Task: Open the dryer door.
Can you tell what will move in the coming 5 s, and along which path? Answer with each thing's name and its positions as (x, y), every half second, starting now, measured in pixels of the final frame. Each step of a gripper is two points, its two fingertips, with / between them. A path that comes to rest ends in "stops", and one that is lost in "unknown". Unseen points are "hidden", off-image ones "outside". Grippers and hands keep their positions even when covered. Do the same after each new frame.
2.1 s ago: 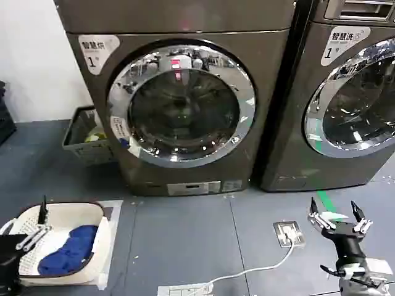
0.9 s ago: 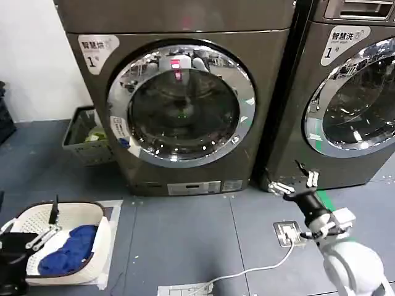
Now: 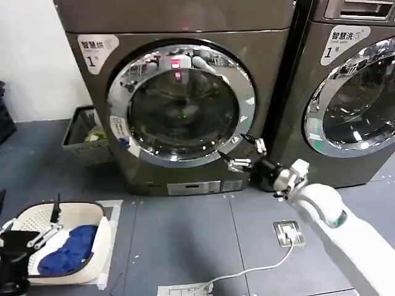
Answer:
left gripper: (4, 190)/(59, 194) (6, 190)/(60, 195) (10, 191)/(64, 196) (11, 192)/(65, 196) (12, 192)/(66, 197) (12, 192)/(66, 197) (13, 192)/(67, 197) (15, 192)/(69, 197) stops
right gripper: (218, 151)/(241, 134) (195, 144)/(214, 126) (175, 145)/(195, 126) (161, 142)/(181, 123) (150, 140)/(170, 121) (139, 141)/(159, 122) (128, 141)/(148, 122) (121, 143)/(140, 124) (114, 145)/(132, 126) (109, 146)/(128, 126) (109, 152)/(125, 128)

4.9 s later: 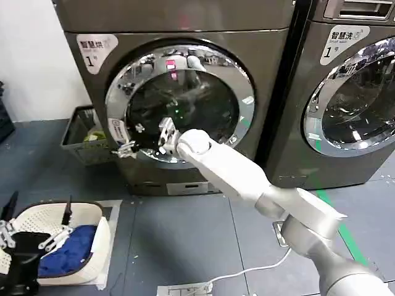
round chrome and glass dryer door: (180, 107) (180, 110) (180, 115) (181, 122) (182, 129) (188, 138) (190, 141) (191, 142) (202, 148) (239, 160) (295, 167)
left gripper: (17, 191)/(70, 196) (19, 179)/(69, 184) (27, 158)/(72, 165) (47, 144)/(86, 156) (66, 131)/(101, 146) (99, 124)/(129, 142) (125, 122)/(151, 142) (144, 122)/(168, 143) (173, 123)/(194, 149) (207, 126)/(226, 157) (240, 130)/(258, 162)
right gripper: (108, 151)/(125, 128) (110, 159)/(127, 133) (115, 173)/(130, 143) (125, 188)/(136, 156) (134, 203)/(142, 168) (158, 213)/(158, 175) (205, 200)/(211, 165) (277, 183)/(297, 158) (352, 171)/(386, 150) outside outside

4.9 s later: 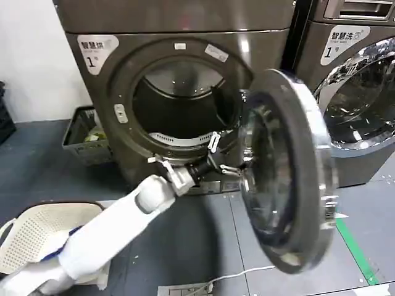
round chrome and glass dryer door: (288, 169) (322, 160) (330, 146) (330, 138) (330, 135) (329, 133) stops
left gripper: (233, 130)/(252, 162) (266, 129)/(283, 162) (285, 126)/(302, 156) (286, 125)/(302, 156) (282, 127)/(300, 159) (275, 131)/(296, 164) (268, 135)/(293, 169) (184, 137)/(210, 163) (114, 148)/(143, 163) (73, 165)/(97, 182) (51, 179)/(57, 207)

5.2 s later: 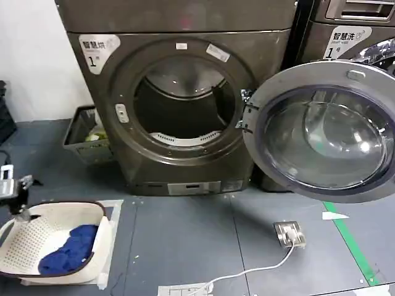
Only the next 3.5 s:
left gripper: (43, 184)/(41, 216) (30, 218)/(22, 250) (29, 221)/(22, 252) (28, 223)/(22, 254) (31, 221)/(25, 252) (34, 223)/(28, 253) (36, 221)/(31, 252) (38, 219)/(33, 249)

